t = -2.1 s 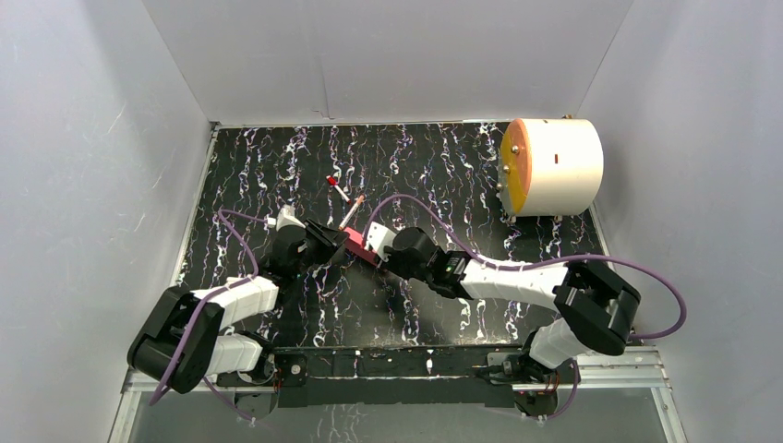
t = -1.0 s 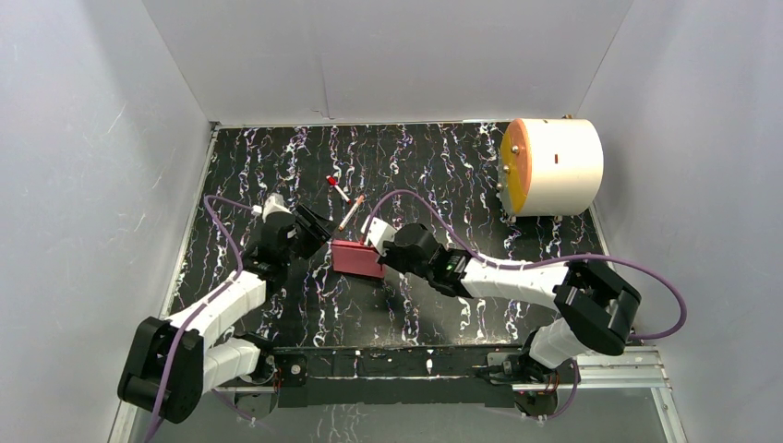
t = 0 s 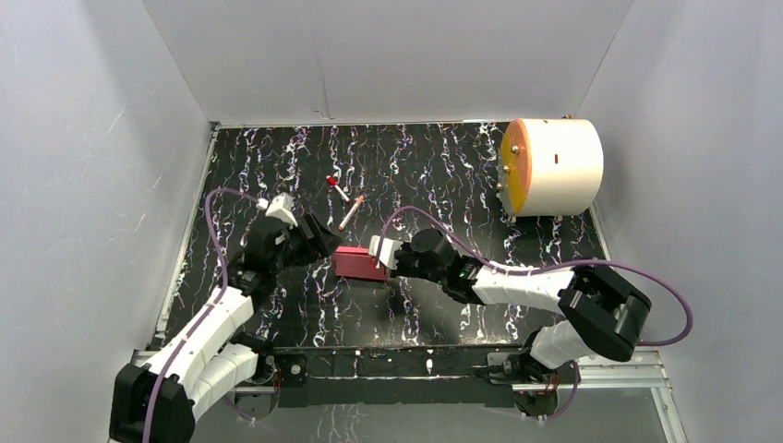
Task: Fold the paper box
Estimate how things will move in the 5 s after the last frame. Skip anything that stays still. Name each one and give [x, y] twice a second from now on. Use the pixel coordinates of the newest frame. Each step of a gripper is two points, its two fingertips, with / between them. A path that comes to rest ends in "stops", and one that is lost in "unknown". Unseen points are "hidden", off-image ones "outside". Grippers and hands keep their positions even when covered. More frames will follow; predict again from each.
robot's left gripper: [319, 245]/[341, 238] [333, 233]/[351, 251] [347, 254]/[358, 276] [353, 263]/[359, 277] [358, 270]/[361, 278] [354, 261]/[358, 269] [353, 257]/[358, 264] [354, 264]/[358, 272] stops

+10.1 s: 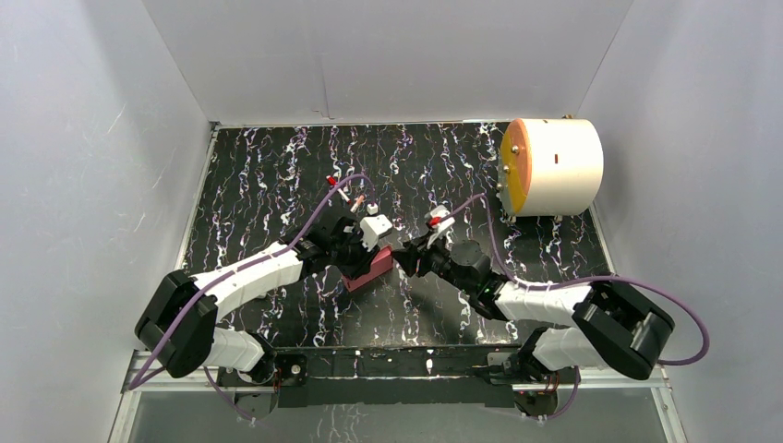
robot's left gripper: [363, 263]/[368, 269] [363, 263]/[368, 269] [363, 263]/[368, 270] [364, 263]/[369, 270] [362, 260]/[372, 272] [344, 237]/[367, 244] [317, 275]/[336, 265] [333, 278]/[343, 270] [340, 271]/[341, 270] stops
robot's right gripper: [392, 250]/[403, 242] [385, 232]/[399, 231] [386, 245]/[397, 245] [390, 250]/[396, 250] [390, 251]/[394, 251] stops

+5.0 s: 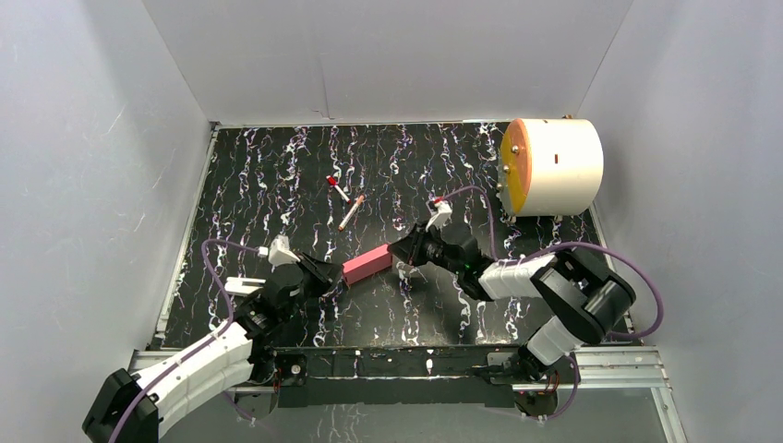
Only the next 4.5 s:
pink paper box: [367, 264] [367, 264] [367, 264] [371, 263] hidden [393, 238] stops
robot's left gripper: [339, 267]/[341, 265] [328, 244]/[351, 240] [356, 238]/[377, 254] [373, 257]/[378, 263] [393, 229]/[395, 238] [400, 235]/[399, 256] [397, 225]/[407, 255] [300, 198]/[338, 205] [250, 239]/[287, 233] [242, 237]/[280, 233]
robot's right gripper: [388, 246]/[391, 246] [402, 233]/[423, 226] [440, 235]/[471, 218] [463, 240]/[496, 220] [477, 238]/[512, 220] [481, 237]/[517, 220] [486, 234]/[524, 220] [494, 233]/[533, 221] [510, 231]/[550, 225] [513, 230]/[554, 227]

